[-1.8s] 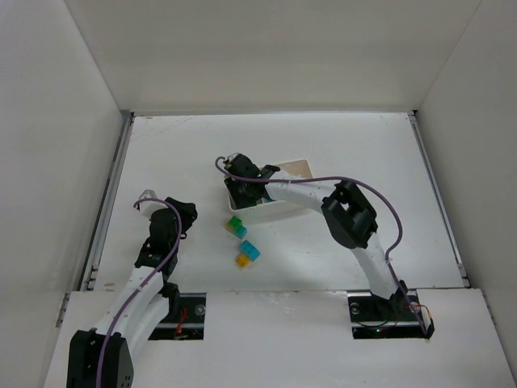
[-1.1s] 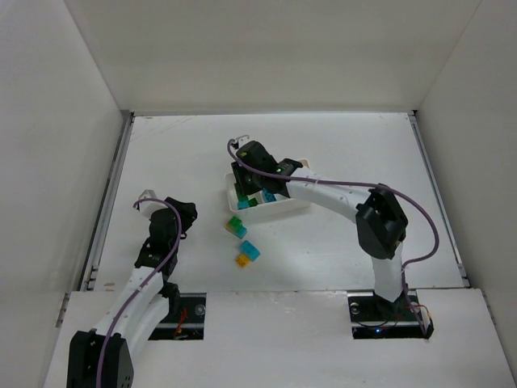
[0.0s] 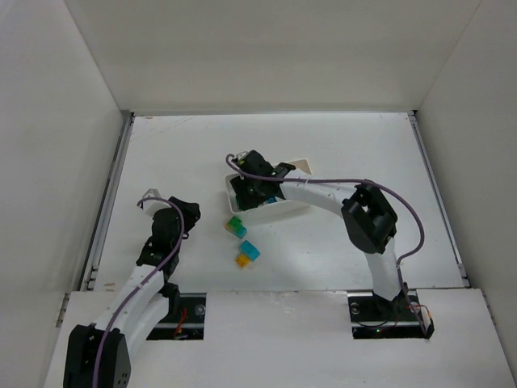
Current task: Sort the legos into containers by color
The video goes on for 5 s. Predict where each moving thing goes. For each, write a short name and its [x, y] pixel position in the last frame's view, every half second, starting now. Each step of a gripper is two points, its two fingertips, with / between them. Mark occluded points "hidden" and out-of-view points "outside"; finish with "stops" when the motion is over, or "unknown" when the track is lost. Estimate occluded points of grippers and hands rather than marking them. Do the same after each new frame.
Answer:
robot's left gripper: [188, 211]/[196, 204] [190, 210]/[198, 203] [190, 210]/[198, 203] [192, 211]/[200, 204] [194, 212]/[203, 205] [194, 212]/[203, 205] [194, 212]/[203, 205] [194, 211]/[203, 204] [201, 210]/[210, 204] stops
robot's right gripper: [242, 207]/[254, 201] [242, 211]/[246, 208] [245, 194]/[250, 192] [242, 197]/[255, 192] [241, 212]/[249, 208] [245, 207]/[247, 206] [243, 197]/[247, 196] [244, 193]/[248, 192] [238, 204]/[255, 198] [242, 196]/[251, 193] [246, 185]/[255, 183]

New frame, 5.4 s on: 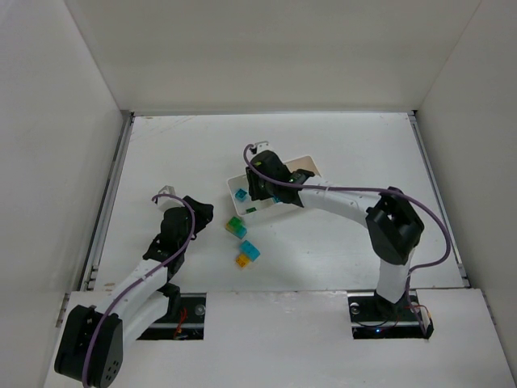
small teal lego brick: [241, 195] [241, 195] [241, 195] [240, 196] [240, 196] [239, 195] [239, 193] [239, 194] [239, 195] [239, 194] [246, 175]
robot's right gripper: [251, 192]/[260, 189] [250, 196]/[263, 191] [247, 193]/[258, 189] [243, 192]/[248, 190] [237, 202]/[250, 195] [240, 198]/[244, 196] [242, 179]/[247, 177] [237, 187]/[252, 182] [236, 197]/[244, 194] [238, 195]/[246, 193] [245, 180]/[252, 178]

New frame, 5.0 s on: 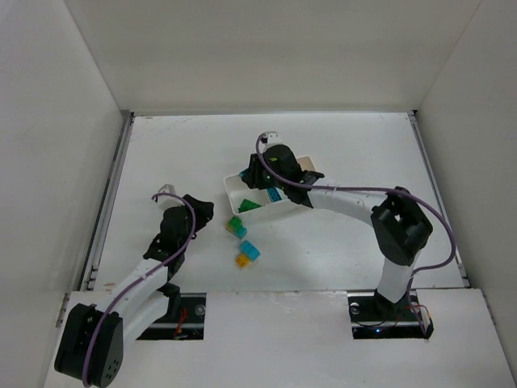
small teal lego brick: [245, 175] [270, 173] [273, 185] stops
large rounded teal lego brick: [250, 251] [250, 251] [250, 251] [250, 251] [250, 251] [251, 240] [258, 214] [270, 195] [271, 194] [287, 179] [281, 175]
square yellow lego brick: [242, 260] [242, 260] [242, 260] [242, 260] [242, 260] [244, 250] [249, 224] [260, 207] [260, 206] [254, 197] [250, 194]
robot's left gripper: [202, 208]/[211, 203] [210, 207]/[215, 204] [218, 200]/[225, 197] [210, 204]/[218, 200] [207, 211]/[215, 208] [206, 215]/[215, 212] [223, 210]/[235, 207] [246, 208]/[259, 206] [255, 202]/[261, 202] [245, 197]/[250, 196] [238, 194]/[244, 193]
robot's right gripper: [244, 178]/[251, 177] [269, 176]/[277, 175] [273, 177]/[289, 174] [248, 218]/[260, 211] [246, 250]/[262, 236] [247, 254]/[253, 248] [257, 221]/[265, 216] [267, 206]/[275, 203] [268, 204]/[275, 201] [283, 185]/[290, 183] [278, 180]/[286, 180]

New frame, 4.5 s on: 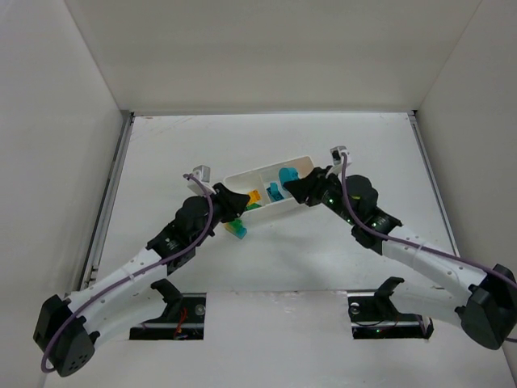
large rounded teal lego brick: [288, 177] [281, 176] [284, 185] stops
square yellow lego brick: [254, 196] [249, 194] [249, 192] [273, 185] [297, 173] [302, 180] stops
square green lego brick: [235, 222] [235, 222] [235, 222] [235, 222] [235, 222] [235, 222] [235, 222] [235, 222] hidden hidden [241, 211]
robot's left gripper: [242, 197]/[248, 195] [238, 194]/[243, 192] [237, 193]/[242, 191] [264, 183]/[270, 182] [295, 169]/[302, 170] [296, 167]/[311, 169] [263, 171]/[266, 170] [210, 200]/[215, 198] [203, 210]/[208, 207] [203, 212]/[210, 207] [207, 203]/[217, 195]
robot's right gripper: [284, 183]/[291, 182] [277, 179]/[285, 178] [274, 176]/[290, 175] [314, 165]/[316, 165] [331, 171]/[335, 173] [330, 170]/[336, 173] [283, 182]/[285, 182] [240, 238]/[252, 226] [234, 234]/[247, 220] [232, 222]/[238, 217] [238, 212]/[244, 208]

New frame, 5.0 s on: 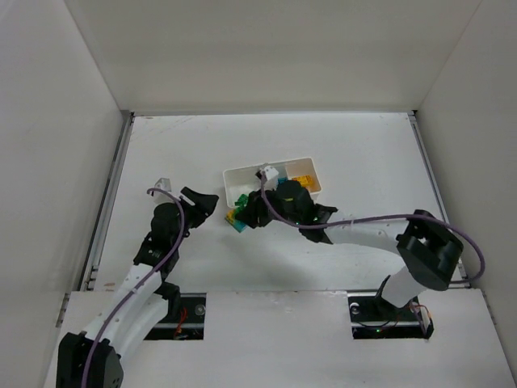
green, teal and yellow lego stack: [236, 221] [242, 207] [248, 194] [243, 196] [240, 198] [238, 199] [236, 201] [236, 204] stops
square green lego brick: [241, 212] [249, 199] [257, 187] [251, 187] [247, 188] [245, 189] [244, 191] [245, 194] stops
robot's left gripper: [205, 204]/[216, 196] [235, 203]/[244, 197] [239, 195]/[248, 191] [236, 188]/[242, 185] [233, 186]/[236, 184] [232, 188]/[234, 185] [233, 190]/[234, 187] [234, 194]/[234, 190] [234, 194]/[234, 190] [235, 196]/[235, 190] [238, 198]/[239, 192]
robot's right gripper: [236, 215]/[243, 210] [259, 189]/[263, 191] [256, 185]/[257, 188] [246, 189]/[246, 192] [243, 186]/[244, 191] [243, 186]/[245, 191] [247, 186]/[249, 188] stops

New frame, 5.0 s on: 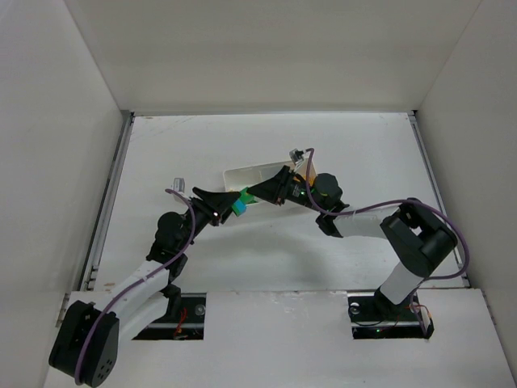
green, teal and yellow lego stack: [238, 205] [238, 205] [238, 205] [228, 199] [221, 197] [209, 196] [206, 196] [207, 195] [208, 195] [213, 196] [224, 192]
square green lego brick: [246, 195] [248, 196] [250, 196] [260, 186] [257, 185] [251, 184] [247, 188] [246, 191] [246, 194] stops
robot's left gripper: [238, 198]/[239, 192] [240, 199]/[241, 194] [241, 200]/[241, 196] [229, 196]/[230, 192] [222, 193]/[223, 189] [208, 194]/[210, 189] [203, 192]/[206, 187] [205, 193]/[208, 188] [206, 193]/[210, 188] [209, 193]/[212, 188] [226, 190]/[228, 186]
robot's right gripper: [248, 189]/[249, 190] [248, 189]/[249, 191] [251, 191]/[252, 193] [260, 182]/[261, 184] [254, 180]/[259, 181] [248, 180]/[254, 180] [245, 185]/[252, 185] [244, 187]/[252, 186] [243, 188]/[252, 186] [242, 188]/[255, 185] [246, 182]/[257, 178]

